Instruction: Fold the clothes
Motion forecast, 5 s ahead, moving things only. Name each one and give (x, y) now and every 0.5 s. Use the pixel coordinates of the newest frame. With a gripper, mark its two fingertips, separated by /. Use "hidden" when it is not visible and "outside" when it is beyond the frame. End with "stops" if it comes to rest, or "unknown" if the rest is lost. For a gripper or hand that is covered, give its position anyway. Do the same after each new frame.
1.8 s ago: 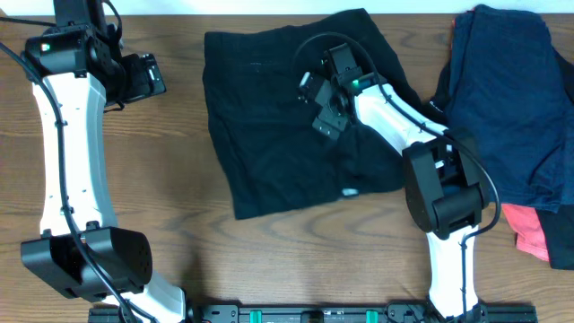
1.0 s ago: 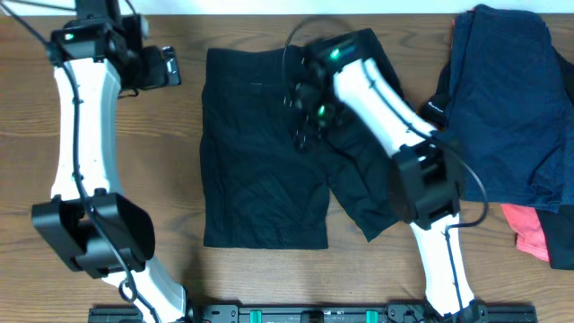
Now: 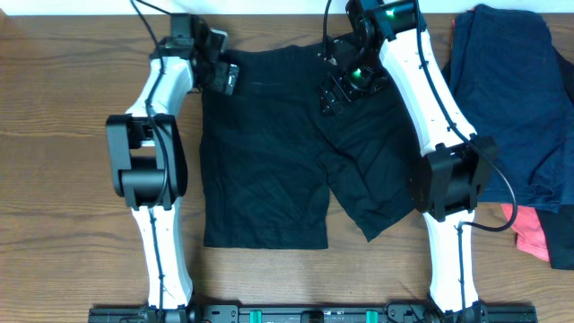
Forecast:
black shorts: (300, 138) (300, 138) (278, 146) (266, 149) (254, 151) (265, 141) (281, 127) (294, 117) stops
robot's left gripper: (204, 74)/(235, 81) (212, 81)/(213, 81) (163, 122)/(164, 121) (112, 172)/(145, 148) (57, 132)/(98, 99) (41, 129)/(84, 92) (43, 133)/(88, 98) (46, 139)/(92, 105) (73, 137)/(121, 115) (133, 141)/(173, 132) (146, 135)/(184, 130)
robot's right gripper: (324, 113)/(357, 96) (325, 114)/(358, 97) (321, 103)/(355, 89) (317, 99)/(354, 89) (300, 152)/(335, 139) (312, 160)/(348, 148) (327, 113)/(362, 103) (341, 84)/(375, 76) (346, 75)/(386, 68) (343, 120)/(383, 114) (323, 143)/(358, 135)

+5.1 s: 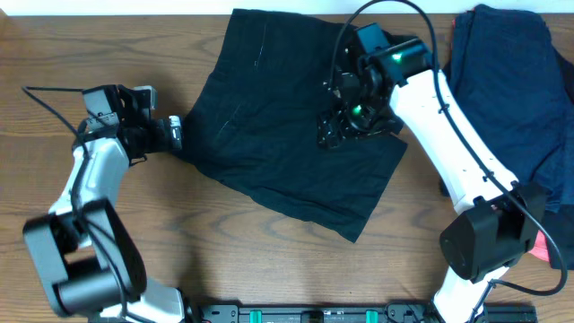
black shorts: (294, 117) (294, 117) (287, 129) (282, 135) (282, 135) (282, 136) (282, 137) (282, 137) (277, 134) (267, 127) (262, 128)
robot's left gripper: (148, 135)/(186, 130) (169, 146)/(185, 141) (167, 185)/(168, 185) (168, 208)/(169, 207) (167, 207)/(168, 206) (166, 205)/(167, 204) (161, 199)/(162, 199) (161, 198)/(162, 198) (160, 196)/(161, 196) (146, 186)/(147, 185) (145, 204)/(146, 204)
robot's right gripper: (319, 146)/(354, 138) (321, 148)/(358, 141) (323, 151)/(361, 146) (329, 175)/(365, 171) (350, 204)/(386, 204) (349, 237)/(371, 234) (356, 256)/(379, 254) (354, 247)/(373, 247) (366, 247)/(366, 247) (384, 179)/(384, 179) (409, 161)/(409, 161)

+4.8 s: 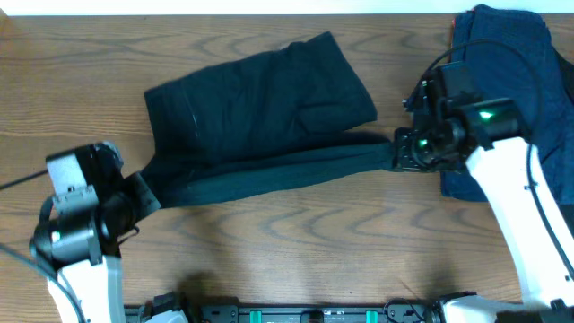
black shorts: (261, 125) (264, 134) (264, 143) (261, 143) (255, 140) stops
robot's left gripper: (145, 193)/(146, 193) (146, 219)/(147, 218) (140, 211)/(141, 210) (132, 169)/(133, 169) (129, 153)/(130, 153) (114, 165)/(146, 135) (124, 179)/(161, 154) (170, 176)/(171, 176) stops
robot's right gripper: (398, 160)/(398, 160) (418, 159)/(418, 159) (382, 102)/(382, 102) (356, 80)/(356, 80) (331, 77)/(331, 77) (312, 81)/(346, 76) (306, 94)/(338, 86) (313, 103)/(318, 101) (311, 107)/(311, 107) (300, 60)/(300, 60) (295, 68)/(295, 68)

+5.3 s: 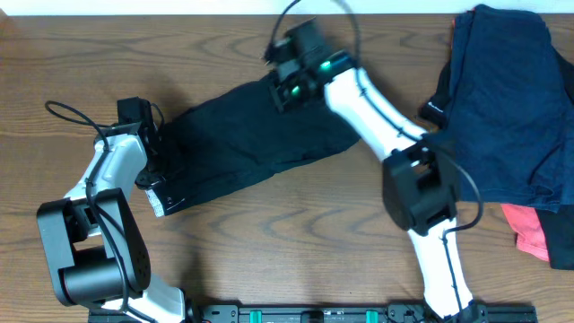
robot's left gripper: (171, 175)/(171, 175) (171, 175)/(171, 175) (171, 175)/(171, 175) (170, 173)/(171, 173) (153, 113)/(154, 113) (150, 112)/(151, 112) (194, 106)/(194, 106) (192, 98)/(192, 98) (169, 97)/(175, 95) (149, 148)/(172, 139) (138, 165)/(166, 152)
robot's right gripper: (266, 105)/(266, 105) (244, 134)/(244, 134) (235, 74)/(235, 74) (291, 61)/(291, 61) (293, 82)/(293, 82) (293, 80)/(293, 80) (292, 79)/(292, 79) (295, 80)/(296, 80) (300, 82)/(306, 80) (350, 87)/(370, 83) (336, 102)/(354, 96)

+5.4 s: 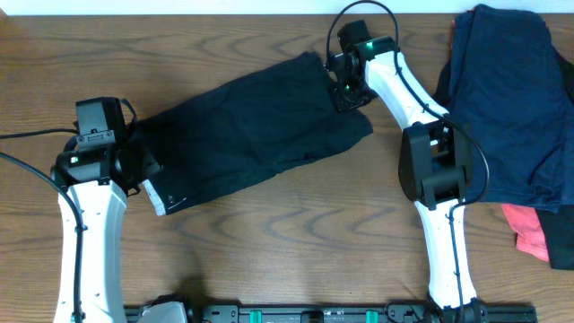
black shorts: (250, 135) (268, 135) (269, 135) (268, 135) (263, 135) (260, 135) (260, 135) (260, 135) (260, 135) (262, 134) (270, 131)
robot's left gripper: (119, 178)/(148, 161) (132, 171)/(158, 155) (155, 170)/(181, 156) (158, 171)/(183, 158) (162, 172)/(186, 161) (154, 174)/(177, 164) (142, 174)/(171, 159) (134, 182)/(162, 163) (149, 188)/(175, 170) (160, 175)/(183, 157) (189, 158)/(190, 157)
robot's right gripper: (342, 108)/(347, 106) (364, 120)/(364, 120) (365, 124)/(365, 124) (361, 125)/(368, 124) (343, 111)/(360, 107) (338, 91)/(359, 85) (330, 106)/(347, 101) (331, 112)/(348, 108) stops

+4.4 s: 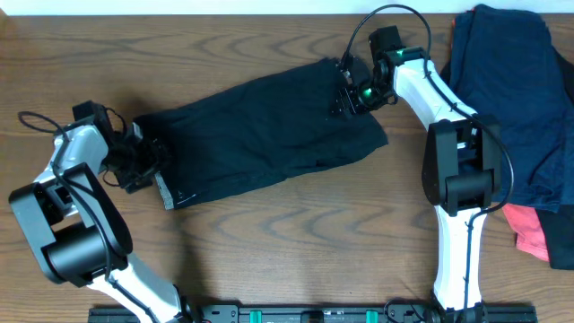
black shorts: (260, 135) (272, 129) (265, 138) (235, 143) (212, 145) (214, 141) (232, 133) (247, 132) (252, 133) stops
robot's left gripper: (156, 181)/(179, 162) (188, 159)/(191, 156) (175, 169)/(176, 168) (147, 165)/(148, 164) (123, 145)/(125, 144) (138, 137)/(140, 137) (194, 111)/(196, 111) (240, 111)/(242, 110) (253, 117)/(281, 110) (250, 122)/(287, 113) (276, 132)/(315, 133)
robot's right gripper: (331, 112)/(348, 107) (331, 112)/(348, 108) (331, 118)/(346, 115) (321, 117)/(337, 113) (296, 124)/(296, 124) (293, 135)/(293, 135) (293, 134)/(293, 134) (293, 134)/(293, 134) (296, 133)/(296, 133) (315, 106)/(324, 104) (376, 61)/(400, 60)

